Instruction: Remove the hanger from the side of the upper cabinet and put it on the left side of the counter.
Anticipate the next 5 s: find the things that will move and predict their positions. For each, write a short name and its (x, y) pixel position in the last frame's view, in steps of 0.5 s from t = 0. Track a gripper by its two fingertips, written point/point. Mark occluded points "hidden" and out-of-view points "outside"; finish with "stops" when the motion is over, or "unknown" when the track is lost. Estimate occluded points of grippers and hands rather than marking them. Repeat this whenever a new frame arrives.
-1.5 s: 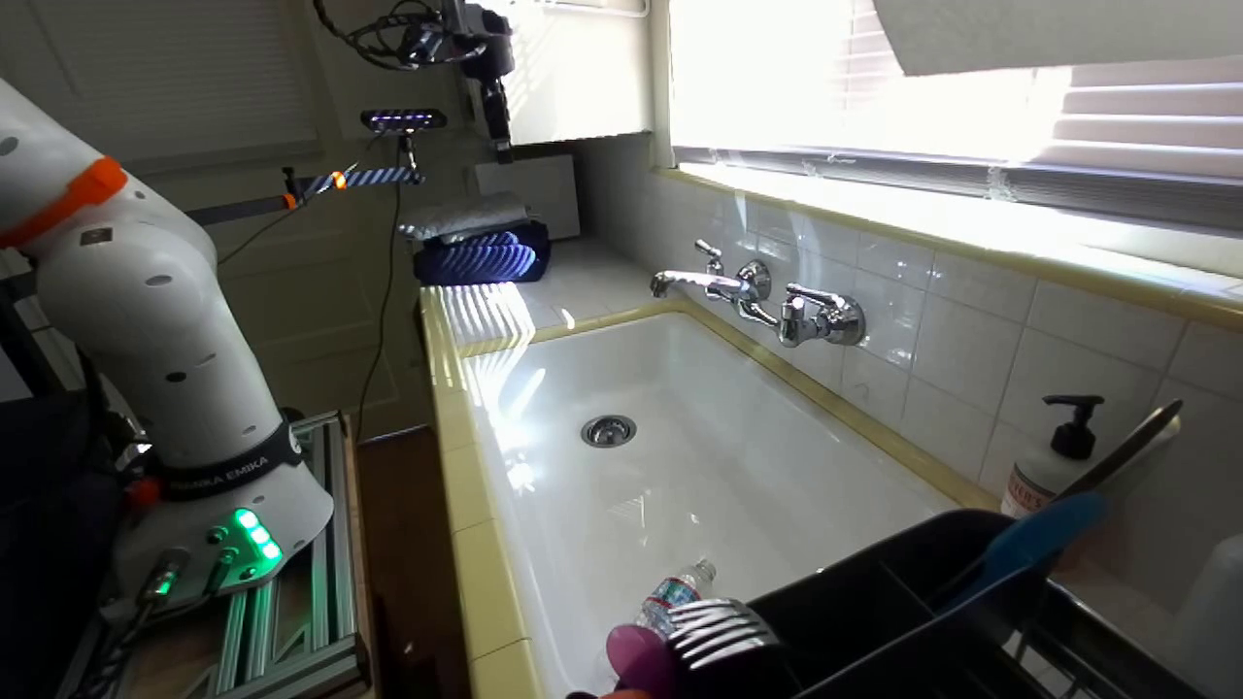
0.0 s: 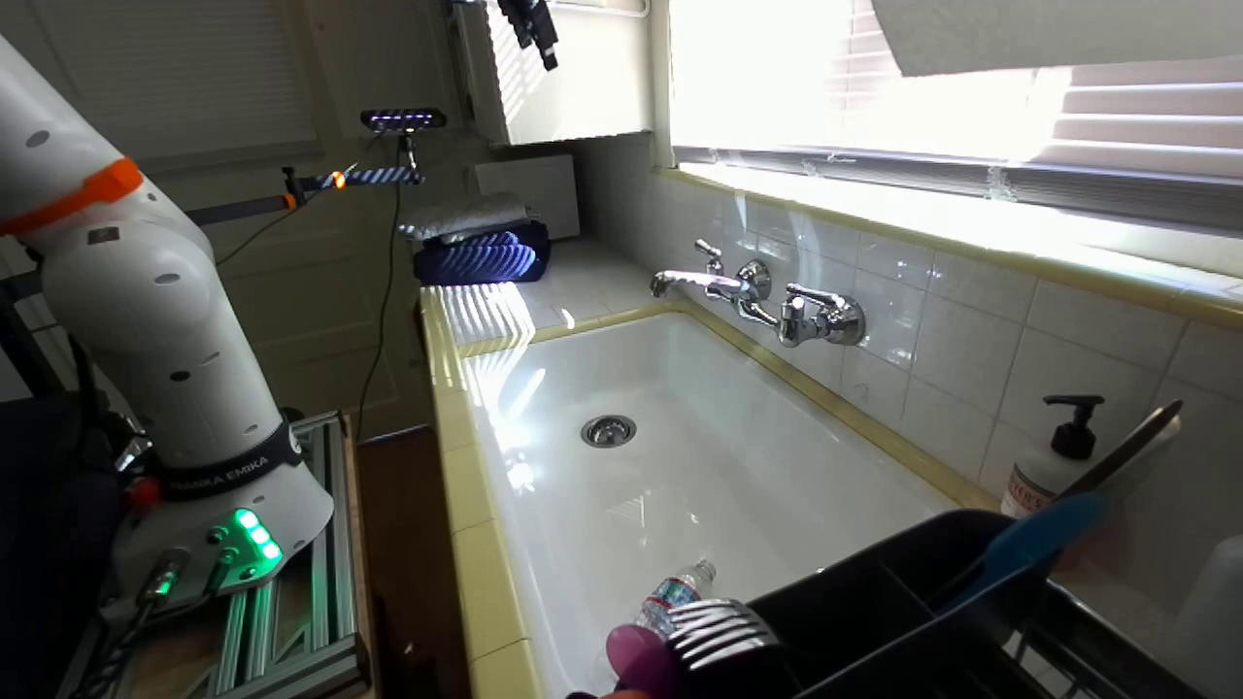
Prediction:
gripper: (553, 67)/(530, 48) (598, 26)/(568, 12) (612, 18)/(581, 2) (614, 17)/(583, 0) (621, 20)/outside (624, 26)/outside (617, 14)/outside outside outside outside outside

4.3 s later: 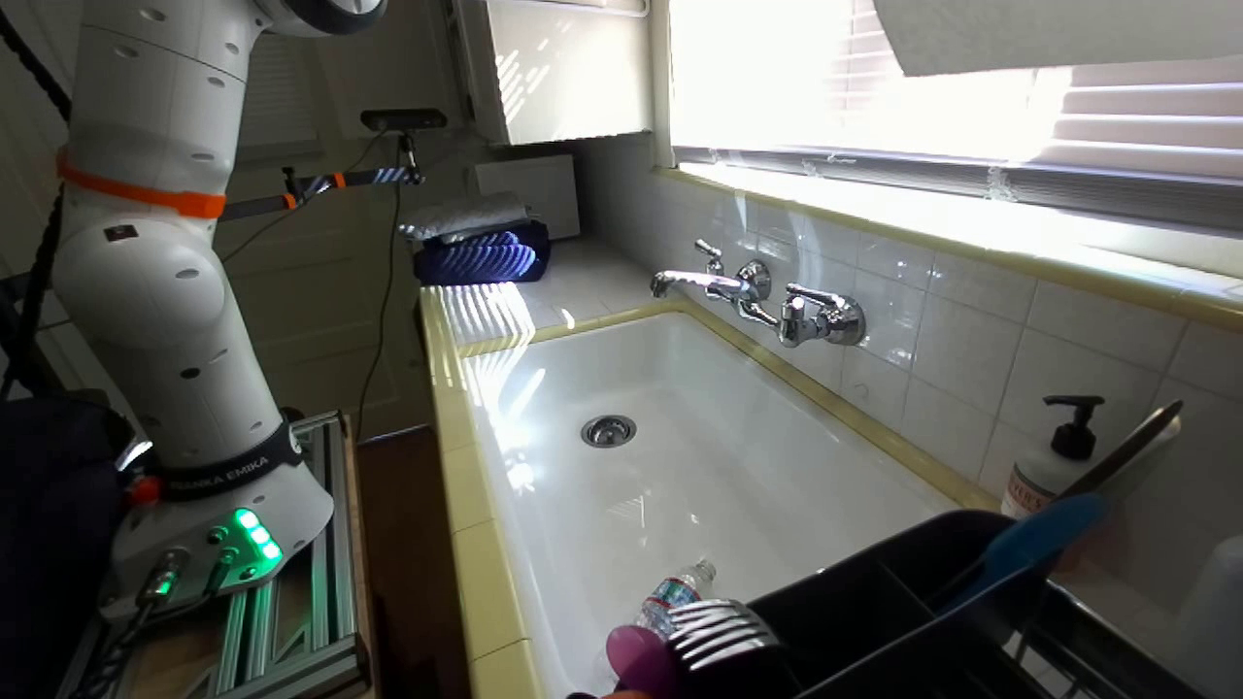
white plastic hanger: (571, 4) (571, 4) (571, 4) (571, 0) hidden hidden hidden hidden hidden hidden (480, 18)
gripper: outside outside outside outside outside outside outside outside outside outside (582, 25)/(582, 21)

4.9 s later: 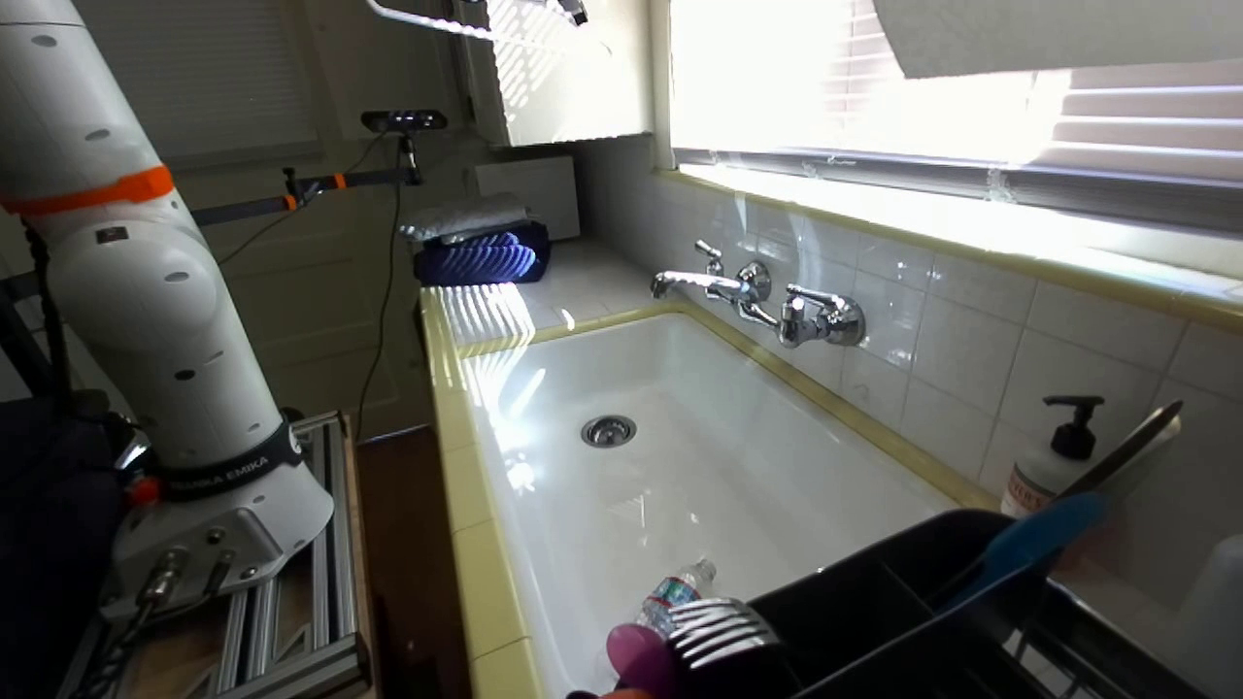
white plastic hanger: (480, 16) (481, 33) (482, 51) (485, 70) (503, 109) (526, 208) (549, 285) (557, 304) stops
gripper: (584, 19)/(583, 15) (580, 33)/(579, 30) (581, 38)/(580, 34) (584, 91)/(584, 88) (592, 113)/(591, 109) (595, 142)/(594, 138) (595, 142)/(594, 138) (595, 141)/(594, 138) (595, 141)/(594, 138) (598, 167)/(597, 164) (580, 186)/(576, 178)

